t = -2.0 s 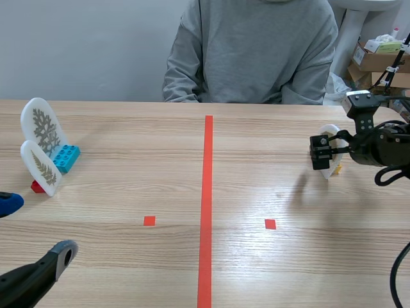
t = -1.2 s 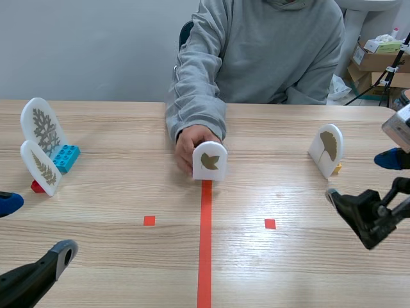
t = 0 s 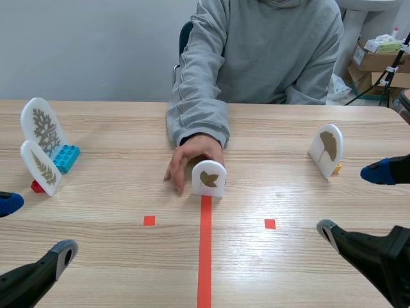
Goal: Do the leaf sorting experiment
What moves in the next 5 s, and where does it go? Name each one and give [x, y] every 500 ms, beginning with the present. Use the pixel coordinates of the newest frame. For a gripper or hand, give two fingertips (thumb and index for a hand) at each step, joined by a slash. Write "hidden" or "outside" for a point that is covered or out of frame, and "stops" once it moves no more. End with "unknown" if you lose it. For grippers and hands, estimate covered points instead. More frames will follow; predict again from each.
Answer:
white card with three-lobed ivy leaf: [209, 178] [209, 178] [209, 178] [209, 178] [209, 178] [209, 178] [209, 178] [209, 178] [209, 178] [208, 182] [290, 183]
robot's right gripper: [315, 220]/[359, 171] [315, 220]/[359, 172] [316, 222]/[360, 174] [320, 228]/[363, 177] [326, 183]/[366, 144] [250, 184]/[276, 152] [200, 185]/[223, 152] [190, 182]/[207, 159] [200, 183]/[208, 172] [203, 178]/[205, 176] [257, 152]/[260, 150]

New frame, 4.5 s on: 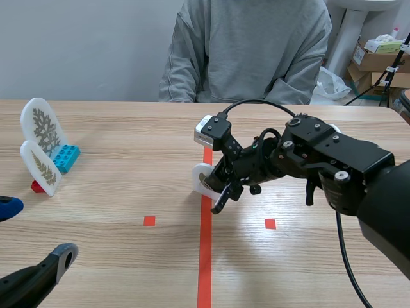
white card with three-lobed ivy leaf: [208, 182] [290, 183] [372, 184] [382, 176] [368, 175] [351, 179] [348, 180] stops
white card with small leafy sprig: hidden hidden hidden hidden hidden hidden [204, 92] [208, 161] [209, 179] stops
human hand on the left: outside outside outside outside outside outside [200, 89]/[200, 105] [215, 154]/[199, 169] [223, 124]/[202, 129] outside outside
robot's left gripper: [23, 208]/[70, 242] [24, 201]/[72, 235] [25, 195]/[72, 228] [25, 195]/[73, 228] [25, 195]/[72, 228] [25, 195]/[72, 228] [25, 195]/[72, 228] [25, 195]/[72, 229] [26, 190]/[73, 223] stops
robot's right gripper: [203, 178]/[205, 176] [257, 152]/[260, 150] [371, 184]/[374, 184] [389, 172]/[392, 172] [354, 168]/[358, 168] [345, 169]/[366, 168] [330, 175]/[372, 173] [330, 205]/[374, 180] [301, 183]/[347, 143] [301, 195]/[346, 157] [301, 194]/[346, 156]

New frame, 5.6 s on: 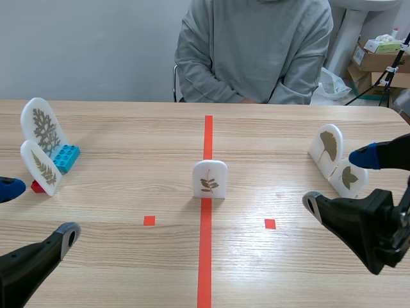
white card with small leafy sprig: [209, 179] [209, 179] [209, 179] [209, 179] [209, 179] [209, 179] [209, 179] [213, 181] [180, 169] [86, 158] [75, 166]
human hand on the left: [256, 103]/[258, 109] [259, 69]/[266, 78] outside outside outside outside outside outside outside outside outside
robot's left gripper: [26, 190]/[73, 222] [26, 188]/[74, 221] [81, 181]/[115, 216] [149, 168]/[171, 196] [190, 163]/[211, 190] [207, 161]/[227, 184] [212, 169]/[218, 176] [220, 174]/[221, 175] [182, 160]/[182, 161] [85, 150]/[85, 150] [75, 157]/[75, 157]

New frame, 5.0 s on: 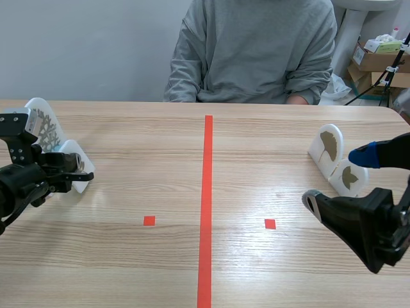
white card with small leafy sprig: [75, 166] [36, 166] [30, 169] [35, 172] [38, 174] stops
white fern card on red brick: [41, 169] [12, 171] [2, 175] stops
robot's left gripper: [75, 157]/[75, 157] [34, 157]/[34, 157] [27, 161]/[27, 161] [16, 160]/[46, 161] [9, 196]/[52, 201] [14, 208]/[60, 232] [36, 193]/[83, 224] [35, 190]/[82, 214] stops
robot's right gripper: [300, 193]/[346, 155] [302, 197]/[346, 159] [302, 197]/[346, 159] [302, 197]/[346, 159] [302, 197]/[346, 159] [302, 197]/[346, 159] [302, 198]/[347, 160] [313, 193]/[359, 157] stops

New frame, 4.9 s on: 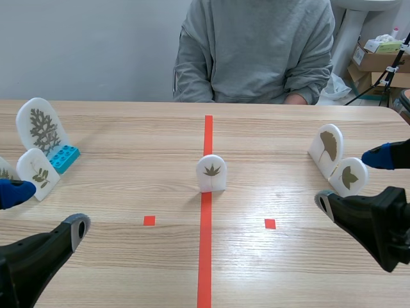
white card with maple leaf: [211, 174] [211, 174] [211, 174] [211, 174] [211, 174] [211, 174] [211, 174] [211, 175] [209, 178] [220, 178] [248, 175]
robot's right gripper: [313, 193]/[359, 157] [314, 195]/[360, 158] [320, 207]/[366, 167] [335, 168]/[371, 138] [261, 165]/[284, 141] [212, 181]/[230, 155] [191, 186]/[208, 161] [197, 181]/[207, 167] [201, 176]/[203, 173] [204, 166]/[205, 164] [206, 128]/[208, 127]

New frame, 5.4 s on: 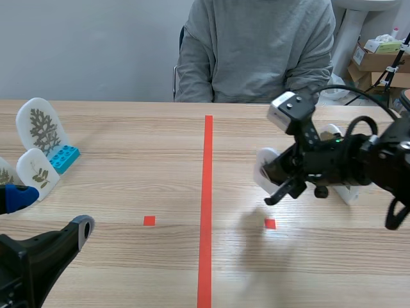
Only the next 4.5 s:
white card with three-lobed ivy leaf: [348, 180] [352, 179] [356, 178] [360, 178] [363, 177] stops
white card with maple leaf: [270, 173] [315, 181] [352, 189] [362, 192] [372, 196] [378, 197] stops
card with red and green leaves on bricks: hidden hidden hidden hidden hidden hidden [199, 96] [201, 105] [204, 121] [206, 133]
human hand on the left: outside outside outside outside outside outside [222, 101]/[210, 109] [222, 120]/[206, 126] [221, 152]/[199, 154] [220, 177]/[193, 177]
robot's left gripper: [39, 196]/[87, 217] [39, 196]/[87, 217] [39, 196]/[87, 216] [39, 196]/[87, 216] [39, 196]/[87, 216] [39, 196]/[87, 216] [39, 186]/[87, 209] stops
robot's right gripper: [260, 167]/[263, 165] [331, 166]/[334, 165] [364, 176]/[367, 175] [387, 175]/[396, 173] [372, 177]/[409, 167] [366, 188]/[409, 171] [333, 182]/[375, 151] [322, 194]/[364, 165] stops

